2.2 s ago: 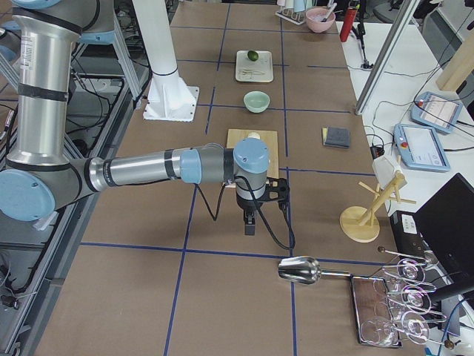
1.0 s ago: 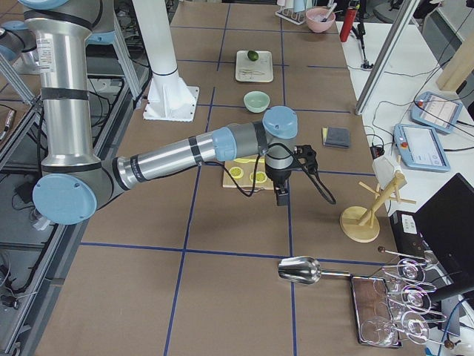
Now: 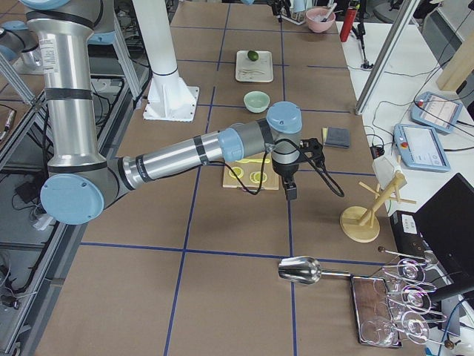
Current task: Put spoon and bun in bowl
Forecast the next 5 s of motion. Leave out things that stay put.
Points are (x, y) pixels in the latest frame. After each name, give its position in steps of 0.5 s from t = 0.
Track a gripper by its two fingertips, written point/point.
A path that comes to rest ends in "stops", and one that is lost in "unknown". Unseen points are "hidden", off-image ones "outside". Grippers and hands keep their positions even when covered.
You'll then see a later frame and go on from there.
white spoon: (251, 72) (251, 72) (251, 72) (251, 72) (251, 72) (251, 71) (252, 70) (252, 79) (253, 89) (255, 95) (258, 96)
robot's left gripper: (288, 16)/(280, 21) (278, 38)/(273, 44) (264, 56)/(262, 64) (259, 66)/(257, 72) (256, 69)/(255, 74) (256, 71)/(255, 72) (257, 71)/(257, 72) (259, 78)/(260, 80) (256, 91)/(258, 92) (259, 93)/(260, 95) (260, 91)/(263, 96)

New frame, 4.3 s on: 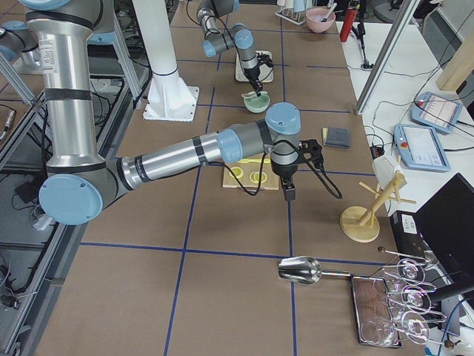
white round bun: hidden hidden hidden hidden hidden (254, 138) (254, 138) (254, 138) (254, 136) (254, 135) (255, 123)
robot's left gripper: (257, 94)/(259, 95) (260, 93)/(262, 95) (258, 86)/(263, 94) (269, 57)/(267, 66) (288, 18)/(281, 27) outside outside stops
robot's right gripper: (282, 176)/(288, 198) (281, 175)/(288, 198) (282, 174)/(288, 197) (281, 163)/(289, 185) (278, 148)/(286, 168) (277, 127)/(282, 145) (265, 123)/(270, 139) (251, 126)/(255, 138) (250, 130)/(253, 141) (252, 134)/(252, 137) (255, 114)/(255, 116)

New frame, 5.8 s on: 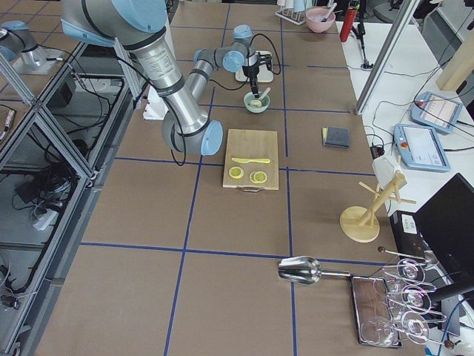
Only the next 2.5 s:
robot's right gripper: (256, 91)/(256, 97) (259, 88)/(261, 99) (281, 105)/(287, 117) (297, 148)/(309, 164) (280, 203)/(289, 223) (263, 225)/(268, 249)

